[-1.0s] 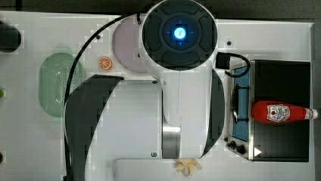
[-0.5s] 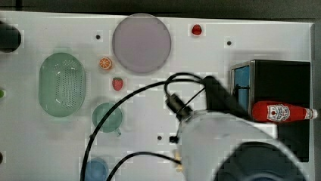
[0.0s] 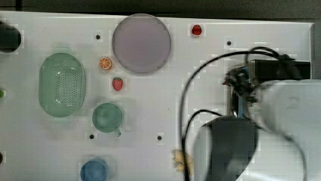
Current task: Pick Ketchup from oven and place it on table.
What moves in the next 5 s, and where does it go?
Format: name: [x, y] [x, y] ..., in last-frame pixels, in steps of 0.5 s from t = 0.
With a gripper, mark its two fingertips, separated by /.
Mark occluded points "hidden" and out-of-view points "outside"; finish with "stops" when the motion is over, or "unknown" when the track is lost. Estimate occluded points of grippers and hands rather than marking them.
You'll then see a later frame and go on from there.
red ketchup bottle: hidden [283, 112] [283, 112] hidden hidden hidden hidden hidden hidden hidden [183, 106]
gripper: [252, 115]/[236, 85] [304, 124]/[300, 94] [296, 133]/[298, 106] [276, 121]/[275, 103] [273, 113]/[270, 93] [209, 68]/[199, 50] [142, 90]/[130, 79] [181, 111]/[172, 98] [184, 111]/[173, 96] [178, 105]/[164, 86] [190, 85]/[169, 53]

